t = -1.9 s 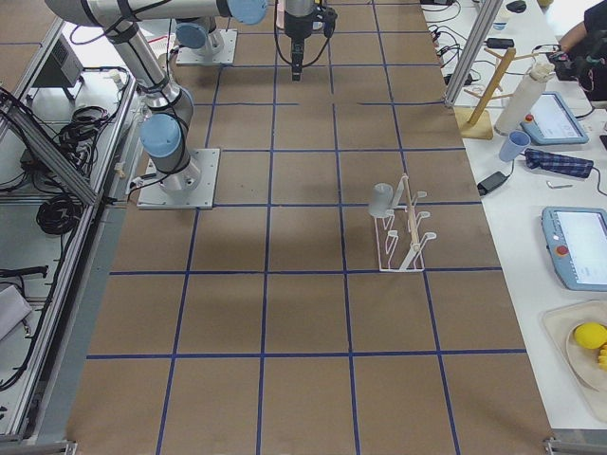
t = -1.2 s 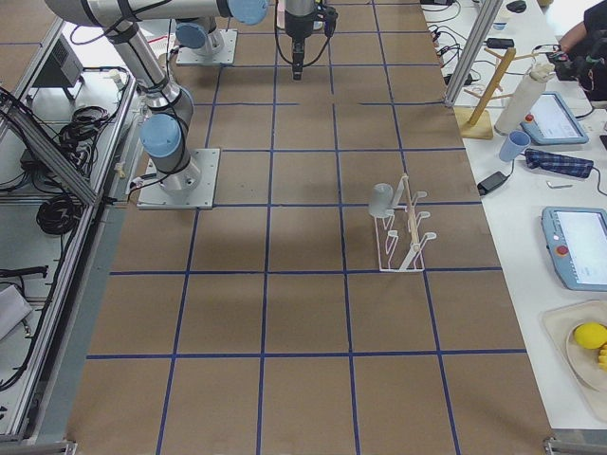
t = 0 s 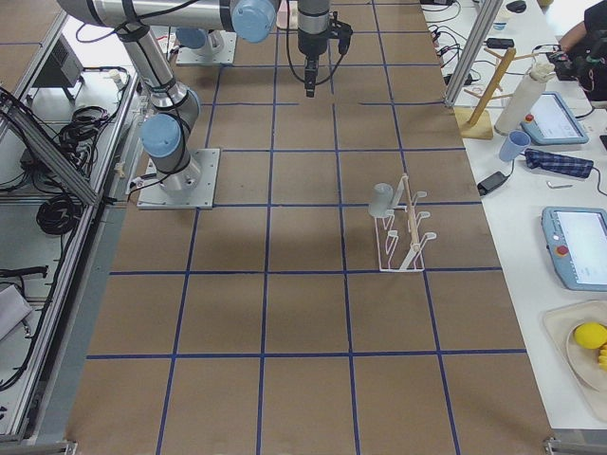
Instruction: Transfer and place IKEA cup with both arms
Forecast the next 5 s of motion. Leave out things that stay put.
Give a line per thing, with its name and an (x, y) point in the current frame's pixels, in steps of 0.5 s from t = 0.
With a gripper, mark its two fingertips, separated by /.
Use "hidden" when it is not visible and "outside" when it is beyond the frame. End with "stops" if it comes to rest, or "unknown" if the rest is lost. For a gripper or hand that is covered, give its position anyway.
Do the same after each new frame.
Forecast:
robot's right gripper: (312, 75)/(309, 95) (333, 105)/(334, 125) (351, 138)/(356, 157) (362, 161)/(368, 179) (367, 172)/(375, 190) (368, 180)/(378, 198) (373, 180)/(383, 197) (375, 181)/(386, 198) (376, 183)/(388, 200) (376, 185)/(387, 201) (377, 188)/(386, 200)

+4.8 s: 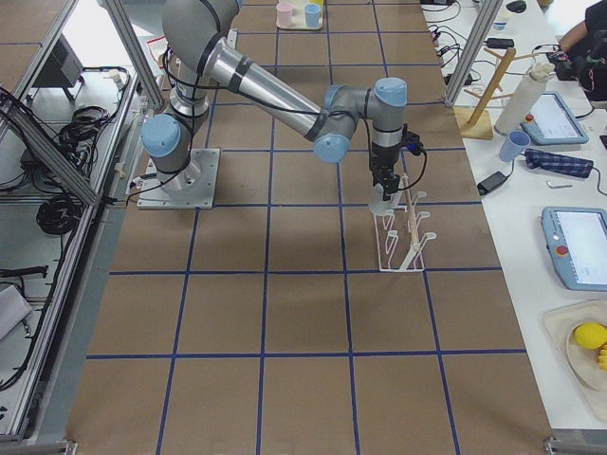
pale grey IKEA cup: (381, 199) (382, 197) (380, 187) (369, 159) (359, 131) (345, 86) (330, 36) (325, 18) (321, 9) stops
robot's left gripper: outside outside outside outside outside outside outside (312, 3)/outside (312, 12)/outside (311, 16)/outside (317, 18)/outside
robot's right gripper: (377, 187)/(386, 200) (378, 187)/(386, 199) (380, 181)/(388, 192) (375, 165)/(384, 176) (360, 128)/(367, 141) (344, 76)/(345, 90) (331, 15)/(327, 34) outside/(319, 7) outside/(318, 7) outside/(320, 12) outside/(320, 12)

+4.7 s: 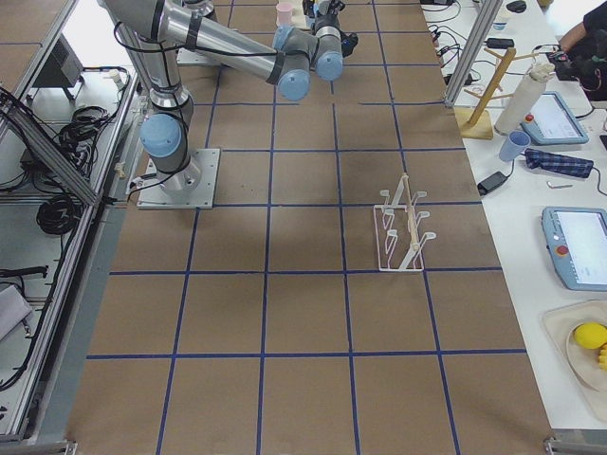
robot's left gripper: (314, 17)/outside (317, 18)/outside (317, 20)/outside (321, 17)/outside (323, 12)/(326, 5) (324, 7)/(324, 6) (324, 7)/(324, 6) (316, 10)/(317, 10) (304, 8)/(304, 8) outside outside
robot's right gripper: outside/(320, 12) outside/(319, 11) outside/(320, 13) outside/(320, 14) outside/(320, 14) outside/(320, 13) outside/(320, 15) (356, 7)/(336, 27) (347, 23)/(327, 45) (323, 44)/(307, 67) (308, 64)/(297, 83)

